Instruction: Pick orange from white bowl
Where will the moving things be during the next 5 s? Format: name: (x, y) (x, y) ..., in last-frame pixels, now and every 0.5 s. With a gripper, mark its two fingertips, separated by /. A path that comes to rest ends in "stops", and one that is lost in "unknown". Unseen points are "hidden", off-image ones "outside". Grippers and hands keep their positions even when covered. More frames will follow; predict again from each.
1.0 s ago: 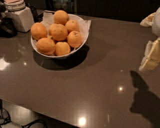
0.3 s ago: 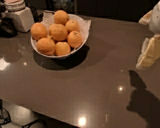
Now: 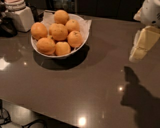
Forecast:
robot gripper: (132, 60)/(134, 18) (123, 51)/(124, 13) (117, 45)/(117, 8) (103, 43)/(103, 4) (88, 41)/(88, 4) (83, 40)/(83, 4) (74, 38)/(75, 5) (68, 38)/(69, 7) (64, 38)/(66, 9) (63, 37)/(64, 10) (62, 37)/(63, 11)

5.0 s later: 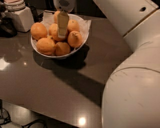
orange: (60, 32) (60, 32) (60, 32) (60, 32) (60, 32) (60, 32) (60, 32) (59, 32) (59, 32) (62, 30) (63, 29)
robot gripper: (62, 37)/(63, 11) (62, 37)/(63, 13) (62, 38)/(63, 15) (62, 39)/(62, 16) (62, 39)/(62, 17) (61, 40)/(62, 20) (60, 42)/(60, 23) (60, 41)/(60, 26) (60, 40)/(60, 26) (63, 39)/(64, 23) (65, 39)/(66, 22)

